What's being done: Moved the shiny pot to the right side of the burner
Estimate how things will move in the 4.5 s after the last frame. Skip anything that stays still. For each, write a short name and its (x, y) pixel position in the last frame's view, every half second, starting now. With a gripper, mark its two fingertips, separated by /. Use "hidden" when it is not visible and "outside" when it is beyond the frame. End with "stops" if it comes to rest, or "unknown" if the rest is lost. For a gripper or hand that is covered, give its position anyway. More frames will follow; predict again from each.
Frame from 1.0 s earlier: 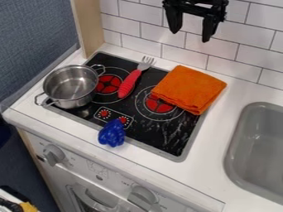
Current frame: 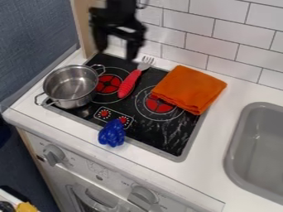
shiny steel pot: (71, 87) (71, 87) (71, 87) (73, 83) (76, 77) (141, 63) (171, 70) (176, 74) (181, 77) (183, 79)
black robot gripper: (101, 52)/(130, 61) (83, 82)/(111, 94) (80, 96)/(107, 107) (85, 96)/(103, 103) (94, 88)/(98, 90) (159, 80)/(163, 81) (183, 85)/(187, 87) (184, 82)/(195, 89) (186, 80)/(203, 91) (175, 66)/(203, 80)

